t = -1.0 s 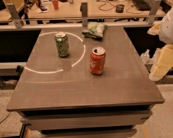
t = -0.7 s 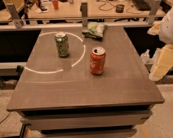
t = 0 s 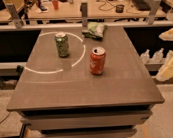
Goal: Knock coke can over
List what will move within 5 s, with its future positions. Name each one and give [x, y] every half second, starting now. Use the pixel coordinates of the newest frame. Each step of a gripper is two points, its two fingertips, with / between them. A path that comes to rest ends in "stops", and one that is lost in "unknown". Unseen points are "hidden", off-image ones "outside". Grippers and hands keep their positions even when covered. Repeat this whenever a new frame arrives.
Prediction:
robot gripper: [158, 78]/[160, 37] [152, 81]/[158, 40] [145, 83]/[155, 43] [136, 81]/[146, 43] [127, 80]/[136, 44] [119, 78]/[127, 44] [111, 77]/[117, 44] [103, 76]/[107, 45] [98, 76]/[101, 45] [94, 71]/[96, 48] [90, 66]/[92, 50]

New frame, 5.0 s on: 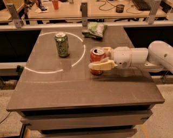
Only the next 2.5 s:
red coke can: [98, 61] [100, 59] [105, 53] [109, 46] [112, 46] [117, 53]
robot gripper: [90, 66]/[92, 50] [93, 63]/[93, 50] [98, 58]/[98, 45] [103, 53]/[101, 41] [108, 55]/[105, 43] [113, 62]/[110, 49]

